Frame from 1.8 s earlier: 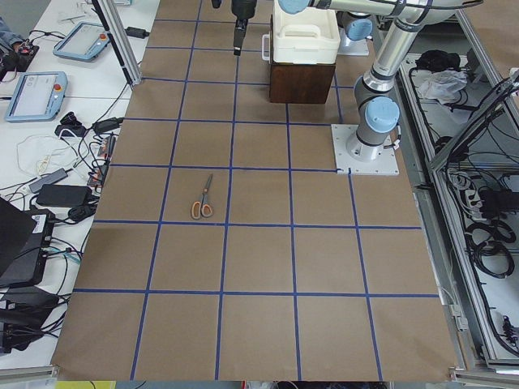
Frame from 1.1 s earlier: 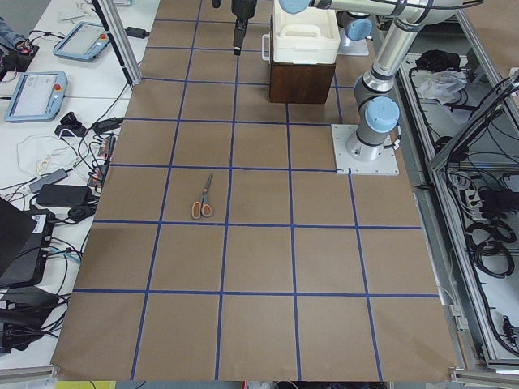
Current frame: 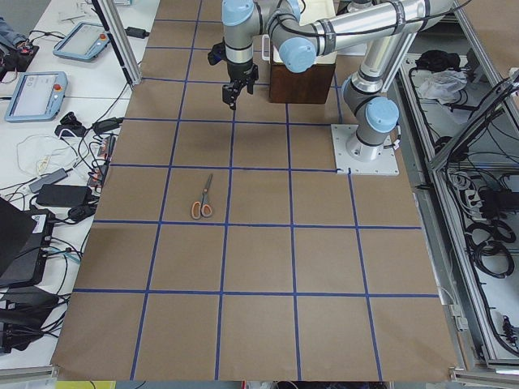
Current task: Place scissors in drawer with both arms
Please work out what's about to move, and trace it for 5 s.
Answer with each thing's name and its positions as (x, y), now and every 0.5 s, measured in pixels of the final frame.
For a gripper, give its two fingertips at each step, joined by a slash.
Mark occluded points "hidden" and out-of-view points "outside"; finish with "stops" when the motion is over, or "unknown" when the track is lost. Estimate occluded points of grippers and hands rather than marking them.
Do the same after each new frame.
robot's left gripper: (234, 107)/(249, 92) (227, 139)/(245, 127) (214, 160)/(236, 152) (204, 173)/(227, 171) (194, 180)/(217, 182) (191, 185)/(213, 189) (193, 194)/(215, 196) (195, 196)/(217, 197) (195, 197)/(214, 198) (200, 198)/(209, 199) (198, 195)/(207, 196)
robot's right gripper: (229, 0)/outside (231, 17)/(248, 11) (234, 33)/(252, 27) (238, 41)/(256, 36) (241, 48)/(260, 42) (245, 50)/(263, 43) (247, 51)/(264, 44) (249, 53)/(266, 45) stops

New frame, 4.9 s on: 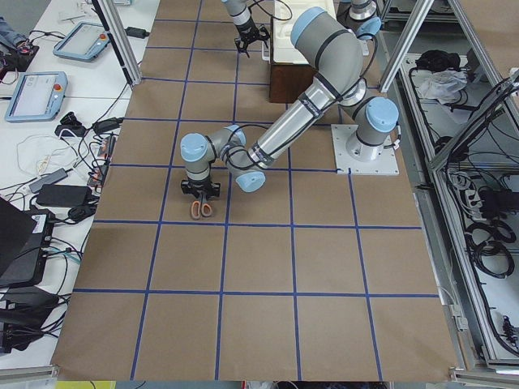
orange-handled scissors: (202, 200) (204, 173) (206, 146) (213, 116) (225, 83) (233, 59) (232, 60) (228, 59) stops
wooden drawer with white handle: (289, 52) (289, 52) (289, 52) (289, 52) (287, 52) (285, 52) (280, 52) (276, 52) (274, 52) (271, 53) (269, 53)
robot's left gripper: (199, 197)/(208, 198) (195, 184)/(205, 185) (196, 154)/(206, 154) (208, 113)/(218, 112) (222, 77)/(232, 76) (229, 63)/(239, 62) (227, 64)/(238, 64) (221, 62)/(232, 63) stops
robot's right gripper: (250, 57)/(267, 48) (250, 58)/(267, 49) (250, 58)/(267, 50) (249, 59)/(266, 50) (246, 59)/(262, 51) (243, 59)/(260, 51) (236, 62)/(253, 54) (233, 61)/(250, 54) (230, 59)/(247, 53) (227, 57)/(244, 50) (225, 56)/(242, 49)

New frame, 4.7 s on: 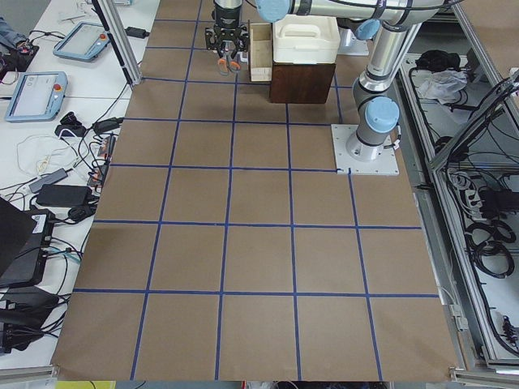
orange-handled scissors: (227, 58) (227, 58) (228, 58) (228, 58) (228, 59) (228, 59) (230, 60) (233, 61) stops
wooden drawer with white handle: (270, 53) (268, 53) (265, 53) (263, 53) (262, 53) (260, 53) (257, 53) (254, 53) (252, 53) stops
robot's left gripper: (222, 61)/(232, 62) (222, 61)/(232, 62) (222, 61)/(232, 62) (222, 61)/(232, 61) (222, 61)/(232, 62) (222, 62)/(232, 62) (224, 62)/(234, 62) (229, 63)/(239, 63) (233, 65)/(243, 64) stops
robot's right gripper: (226, 57)/(244, 50) (224, 56)/(241, 49) (222, 56)/(239, 50) (219, 57)/(236, 50) (217, 57)/(234, 50) (216, 57)/(233, 50) (214, 56)/(231, 50) (211, 56)/(228, 50) (210, 56)/(227, 49) stops

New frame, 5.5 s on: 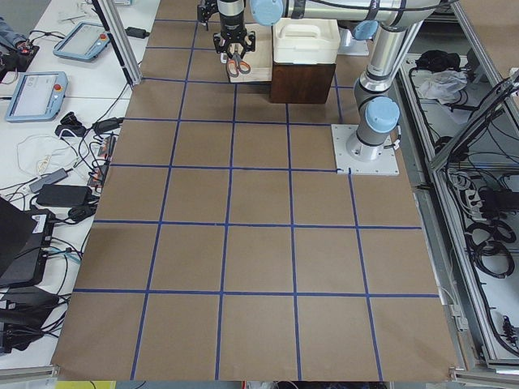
orange-handled scissors: (236, 60) (232, 50) (234, 45) (240, 45) (246, 45) (247, 48) (245, 53) (243, 58) stops
robot's left gripper: (232, 61)/(242, 60) (230, 51)/(239, 51) (231, 46)/(240, 45) (238, 46)/(246, 45) (244, 48)/(251, 47) (251, 49)/(254, 49) (252, 50)/(255, 50) (247, 43)/(260, 40) (235, 37)/(255, 33) (222, 34)/(245, 30) (214, 45)/(234, 38)
robot's right gripper: (207, 30)/(224, 24) (210, 0)/outside outside outside outside outside stops

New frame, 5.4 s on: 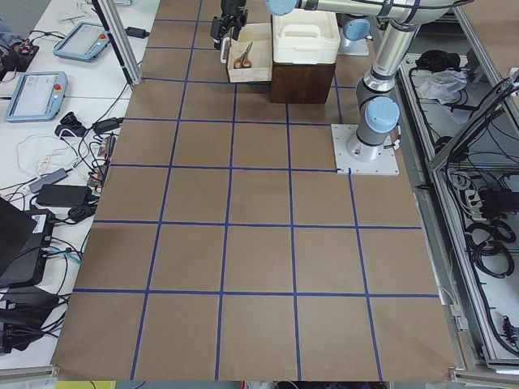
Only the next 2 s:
robot's left gripper: (222, 52)/(233, 41) (234, 54)/(235, 39) stops

